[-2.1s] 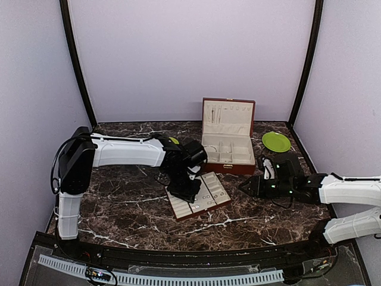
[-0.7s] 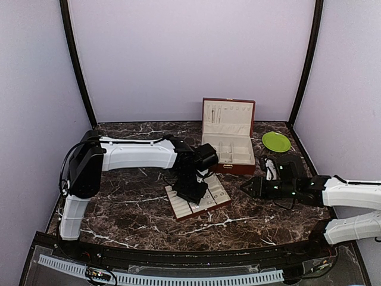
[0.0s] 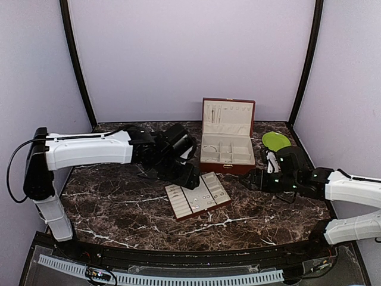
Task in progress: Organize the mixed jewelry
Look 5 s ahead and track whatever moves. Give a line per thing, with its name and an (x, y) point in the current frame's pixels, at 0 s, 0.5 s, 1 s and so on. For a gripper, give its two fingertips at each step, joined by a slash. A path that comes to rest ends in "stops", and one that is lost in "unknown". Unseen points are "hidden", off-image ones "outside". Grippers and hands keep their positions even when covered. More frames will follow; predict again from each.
beige ring and earring tray: (198, 196) (198, 196) (198, 196) (176, 195) (154, 194) (148, 194) stops
red-brown jewelry box: (227, 138) (227, 138) (227, 138) (227, 138) (227, 138) (227, 138) (227, 138) (227, 138) (227, 138) (228, 138) (229, 145)
robot's left gripper: (178, 178)/(198, 184) (157, 198)/(176, 194) (159, 200)/(176, 195) (152, 198)/(169, 191) (129, 184)/(147, 177) (120, 165)/(138, 159) (100, 150)/(117, 146) (95, 146)/(112, 143) stops
robot's right gripper: (240, 180)/(254, 183) (228, 186)/(243, 189) (211, 190)/(227, 191) (199, 198)/(215, 197) (165, 198)/(180, 195) (171, 180)/(190, 176) (239, 160)/(258, 164) (257, 164)/(269, 167) (249, 150)/(257, 151) (253, 156)/(254, 156) (256, 164)/(257, 164)

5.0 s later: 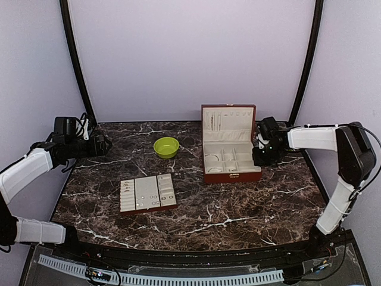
beige ring and earring tray: (148, 194) (148, 194) (145, 195) (142, 195) (136, 197) stops
red-brown jewelry box: (230, 145) (216, 157) (206, 167) (199, 176) (195, 180) stops
thin chain necklace: (271, 190) (271, 190) (271, 190) (271, 190) (271, 190) (271, 190) (271, 190) (271, 190) (271, 190) (270, 189) (265, 180)
robot's left gripper: (94, 147)/(112, 144) (94, 146)/(111, 144) (94, 146)/(111, 143) (94, 146)/(111, 143) (93, 146)/(111, 143) (93, 145)/(110, 142) (92, 144)/(109, 141) (92, 144)/(109, 141) (92, 144)/(109, 141) (93, 144)/(109, 142) (117, 143)/(131, 144)
robot's right gripper: (256, 163)/(257, 163) (245, 174)/(246, 174) (236, 185)/(236, 185) (230, 197)/(231, 197) (224, 198)/(238, 196) (253, 182)/(270, 184) (265, 184)/(273, 185) (266, 187)/(273, 188) (269, 187)/(269, 187) (270, 178)/(270, 178) (267, 162)/(267, 162)

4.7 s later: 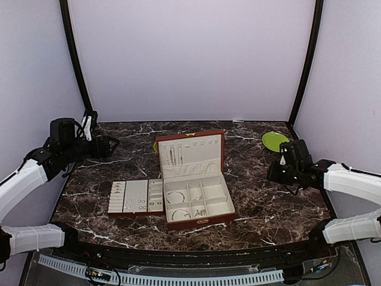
thin chain necklace: (268, 188) (258, 173) (242, 166) (232, 164) (228, 164) (228, 164) stops
robot's left gripper: (103, 142)/(119, 142) (129, 143)/(141, 145) (168, 148)/(180, 156) (204, 158)/(216, 167) (216, 158)/(226, 163) (222, 163)/(230, 168) (222, 164)/(227, 168) (227, 166)/(233, 170) (226, 161)/(232, 165) (226, 159)/(231, 162) (226, 157)/(230, 159)
robot's right gripper: (269, 172)/(269, 172) (261, 160)/(261, 160) (244, 147)/(244, 147) (234, 141)/(234, 141) (231, 139)/(231, 139) (233, 138)/(233, 138) (234, 136)/(234, 136) stops

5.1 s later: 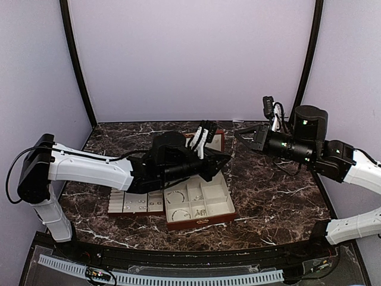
thin chain necklace: (231, 165) (233, 165) (234, 164) (229, 164) (230, 168) (225, 187) (221, 206) (217, 210) stops
robot's left gripper: (226, 155)/(229, 157) (231, 157)/(235, 160) (232, 157)/(236, 161) (232, 159)/(233, 160) (234, 168)/(234, 168) (229, 193)/(230, 194) (222, 198)/(222, 198) (217, 198)/(218, 198) (216, 196)/(216, 197) stops
robot's right gripper: (235, 134)/(235, 134) (235, 134)/(235, 134) (235, 135)/(235, 135) (232, 136)/(232, 136) (236, 139)/(236, 139) (233, 174)/(233, 174) (233, 182)/(240, 184) (226, 203)/(232, 202) (219, 206)/(224, 204) (213, 207)/(218, 205) (209, 205)/(213, 202)

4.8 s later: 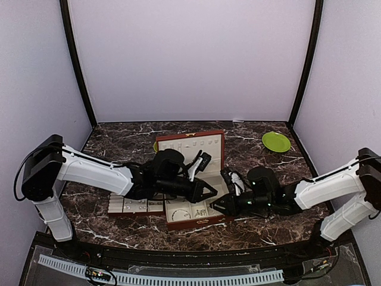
thin chain necklace: (214, 210) (214, 210) (217, 207) (222, 201) (221, 199) (220, 199) (220, 199) (219, 198) (218, 197) stops
robot's left gripper: (216, 193)/(216, 193) (213, 195)/(213, 195) (205, 192)/(209, 194) (200, 185)/(208, 191) (208, 177)/(215, 184) (215, 181)/(219, 186) (221, 180)/(225, 185) (225, 178)/(225, 178) (223, 174)/(223, 174) (221, 175)/(221, 175) (220, 176)/(220, 176)
robot's right gripper: (211, 206)/(216, 204) (209, 205)/(210, 205) (221, 194)/(221, 194) (225, 183)/(225, 183) (222, 181)/(222, 181) (223, 179)/(223, 179) (223, 179)/(223, 179) (225, 177)/(226, 176) (226, 179)/(231, 177) (221, 181)/(224, 179) (218, 178)/(220, 177)

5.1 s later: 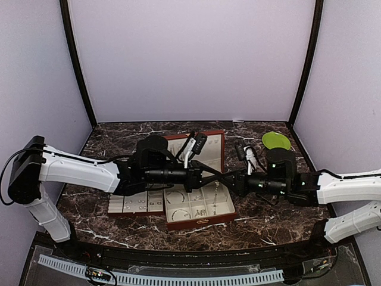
thin chain necklace: (215, 198) (213, 195) (211, 194) (210, 190) (207, 189) (205, 186) (202, 182) (211, 175) (217, 173) stops
robot's left gripper: (220, 175)/(220, 176) (219, 170)/(219, 170) (214, 170)/(214, 170) (211, 166)/(211, 166) (210, 166)/(210, 167) (208, 162)/(208, 163) (194, 165)/(195, 165) (187, 172)/(195, 176) (178, 163)/(186, 171) (178, 163)/(184, 170) (179, 167)/(184, 172)
robot's right gripper: (218, 178)/(219, 178) (215, 184)/(216, 184) (220, 180)/(224, 179) (214, 190)/(219, 187) (206, 191)/(211, 188) (204, 189)/(207, 188) (213, 172)/(213, 172) (219, 143)/(219, 143) (221, 139)/(221, 139) (218, 139)/(218, 139) (215, 140)/(215, 140)

